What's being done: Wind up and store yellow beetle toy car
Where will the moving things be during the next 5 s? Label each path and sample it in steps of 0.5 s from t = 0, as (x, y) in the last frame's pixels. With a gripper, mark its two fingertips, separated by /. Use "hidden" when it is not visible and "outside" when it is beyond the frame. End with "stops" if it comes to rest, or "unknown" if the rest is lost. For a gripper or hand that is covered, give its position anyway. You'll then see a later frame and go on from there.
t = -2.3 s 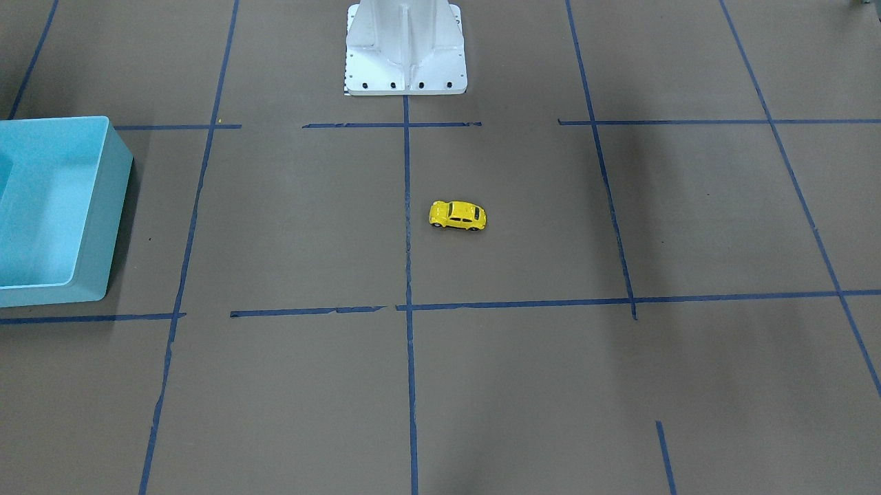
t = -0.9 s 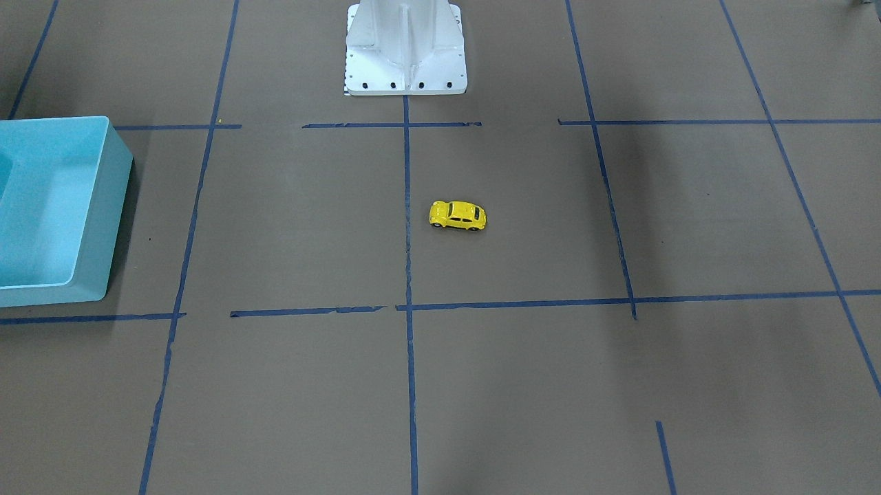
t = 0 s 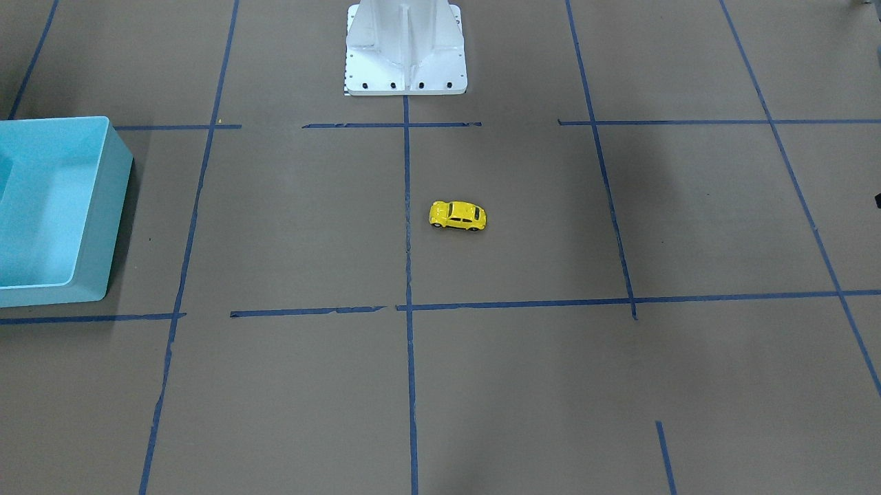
robot's left gripper: (877, 228)/(818, 208) (748, 214)/(701, 175) (601, 200)/(581, 153) (496, 186)/(493, 146) (475, 187)/(476, 149) (467, 208)/(467, 170) (462, 225)/(463, 187) (457, 232)/(459, 193) stops

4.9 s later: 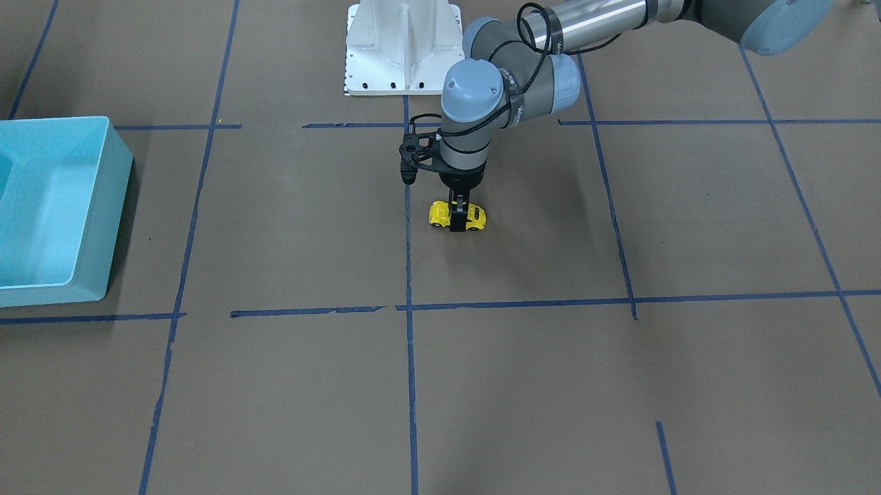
yellow beetle toy car: (457, 216) (457, 218) (457, 220) (457, 223) (462, 226) (466, 230) (470, 231) (475, 231) (482, 231) (491, 230) (502, 230)
robot's left gripper: (454, 228)/(457, 190) (456, 229)/(458, 193) (458, 229)/(459, 210) (455, 233)/(456, 214) (454, 234)/(456, 215) (463, 238)/(464, 219) (473, 241)/(473, 222) (479, 240)/(479, 222) (482, 238)/(482, 219) (490, 239)/(490, 220) (500, 239)/(500, 220)

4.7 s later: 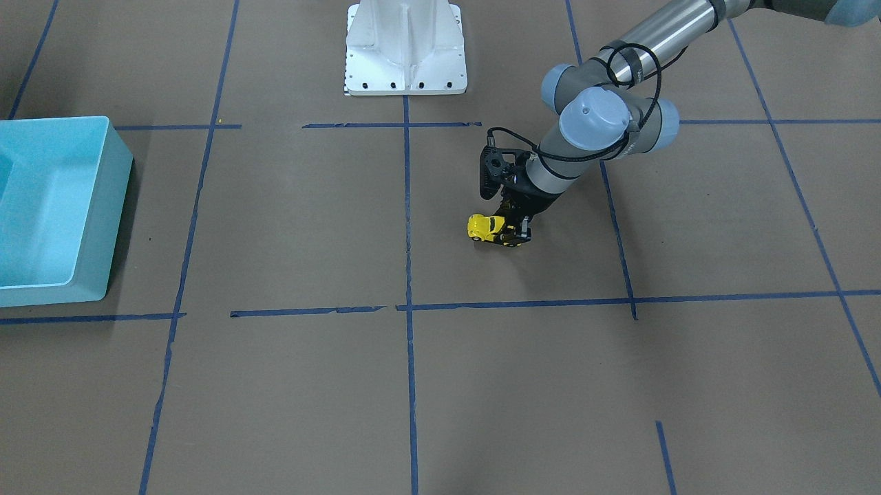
yellow beetle toy car: (496, 230) (509, 230) (519, 229) (491, 227) (464, 224) (426, 221) (316, 219) (211, 219) (150, 219) stops
robot's left gripper: (496, 239)/(496, 220) (506, 240)/(506, 221) (530, 240)/(529, 221) (559, 238)/(557, 219) (583, 242)/(579, 206) (588, 243)/(583, 202) (602, 245)/(588, 200) (672, 246)/(639, 202) (814, 243)/(750, 222) outside/(861, 207) outside
robot's right gripper: outside outside outside outside outside outside outside outside outside (44, 164)/outside (131, 132)/(92, 172)

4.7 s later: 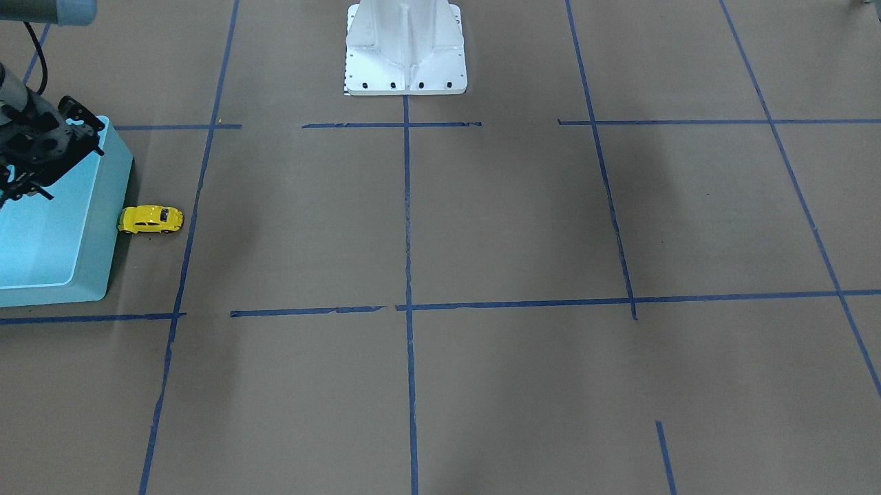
yellow beetle toy car: (150, 219) (150, 219) (150, 219) (150, 219) (150, 219) (150, 219) (150, 219) (149, 215) (142, 196) (121, 182) (89, 172)
robot's right gripper: (96, 146)/(48, 185) (154, 124)/(121, 165) (191, 122)/(167, 165) (178, 126)/(160, 169) (165, 169)/(150, 210) (158, 193)/(145, 233) (156, 195)/(144, 231) (157, 200)/(152, 219) (152, 174)/(146, 194) (130, 166)/(124, 187) (96, 152)/(88, 173)

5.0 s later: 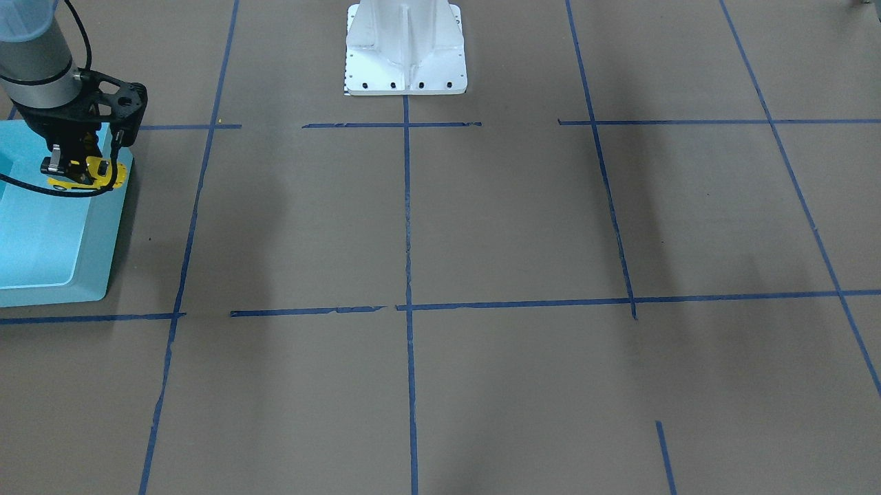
yellow beetle toy car: (88, 172) (59, 168) (33, 165) (30, 182) (26, 198) (39, 204) (53, 205) stops
robot's right gripper: (94, 152)/(86, 173) (47, 144)/(39, 166) (33, 142)/(25, 164) (28, 157)/(20, 178) (24, 185)/(16, 204) (36, 183)/(28, 202) (44, 167)/(30, 203) (11, 162)/outside outside outside outside

